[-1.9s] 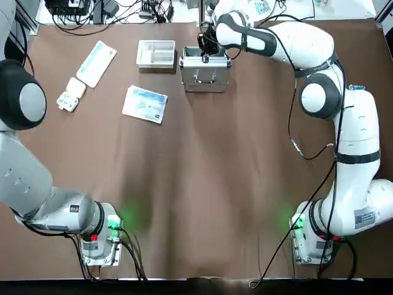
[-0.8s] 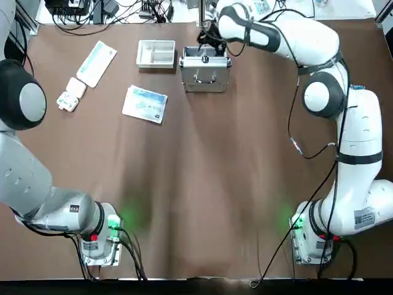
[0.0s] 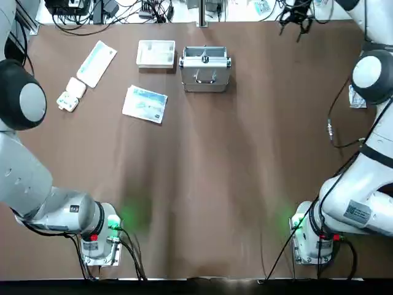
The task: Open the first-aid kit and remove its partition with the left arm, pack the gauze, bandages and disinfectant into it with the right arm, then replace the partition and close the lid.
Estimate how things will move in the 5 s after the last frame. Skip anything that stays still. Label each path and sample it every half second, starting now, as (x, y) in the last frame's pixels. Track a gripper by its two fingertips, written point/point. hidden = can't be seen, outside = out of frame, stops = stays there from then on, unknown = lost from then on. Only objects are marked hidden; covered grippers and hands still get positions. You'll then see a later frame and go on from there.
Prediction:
small blue-and-white packet: (357, 96) (357, 96) (357, 96) (357, 96) (357, 96) (354, 94) (341, 84) (310, 62) (278, 44) (239, 50) (216, 53)
right gripper: (280, 35)/(297, 42) (316, 57)/(334, 59) (338, 71)/(357, 71) (343, 85)/(358, 85) (348, 97)/(358, 97) (349, 95)/(353, 95) (337, 83)/(340, 83) (307, 59)/(309, 59) (275, 39)/(277, 40) (236, 45)/(238, 46) (213, 47)/(216, 49)

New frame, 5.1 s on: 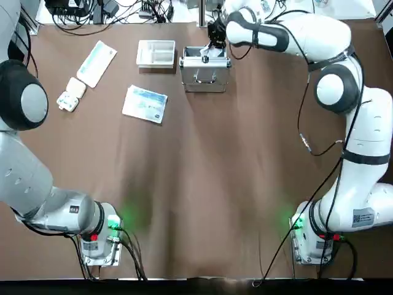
left gripper: outside outside outside outside outside (126, 41)/(143, 41) (140, 57)/(155, 58) (142, 60)/(155, 61) (145, 61)/(155, 62) (148, 61)/(155, 62) (150, 58)/(153, 59)
right gripper: (208, 48)/(211, 49) (202, 59)/(205, 60) (201, 61)/(205, 63) (198, 49)/(206, 59) (203, 40)/(210, 54) (222, 35)/(232, 47) (254, 29)/(268, 39) (277, 20)/(294, 30) (291, 17)/(309, 23) (304, 14)/(324, 17) (317, 10)/(340, 9)

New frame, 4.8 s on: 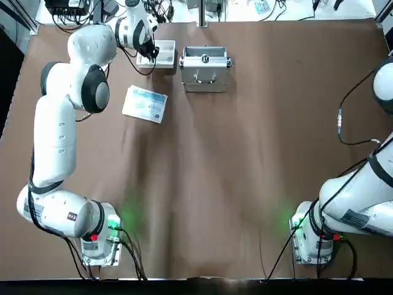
white plastic partition tray: (156, 54) (156, 47) (155, 37) (154, 26) (166, 30) (178, 34) (187, 39) (194, 43) (202, 47) (205, 50) (206, 52)
left gripper: (150, 61)/(153, 62) (150, 54)/(153, 54) (149, 44)/(152, 44) (148, 34)/(151, 34) (160, 39)/(162, 39) (171, 44)/(174, 44) (180, 48)/(182, 48) (187, 52)/(189, 52) (194, 57)/(196, 57) (197, 59)/(199, 59) (198, 62)/(201, 62)
right gripper: (314, 11)/(335, 10) (323, 8)/(347, 6) (329, 8)/(354, 6) stops

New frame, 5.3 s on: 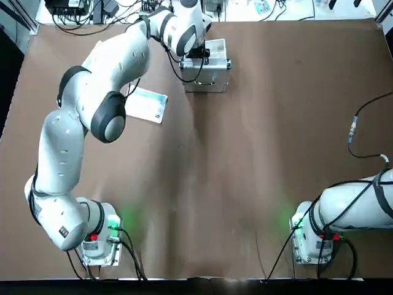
left gripper: (198, 63)/(201, 63) (198, 64)/(201, 64) (199, 65)/(201, 65) (199, 66)/(201, 66) (198, 67)/(202, 67) (196, 65)/(204, 65) (190, 57)/(203, 57) (183, 47)/(200, 44) (182, 49)/(190, 47) (185, 64)/(188, 64) (188, 57)/(191, 57)

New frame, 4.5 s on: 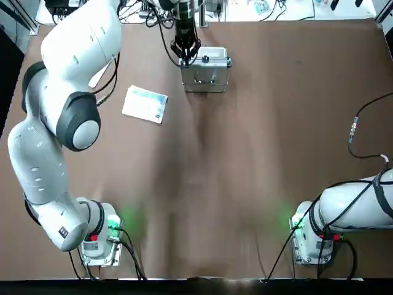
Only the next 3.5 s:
silver first-aid kit lid: (205, 71) (205, 66) (205, 62) (205, 58) stops
left gripper: (185, 65)/(188, 65) (189, 56)/(191, 56) (192, 47)/(194, 47) (195, 39)/(197, 38) outside outside outside outside

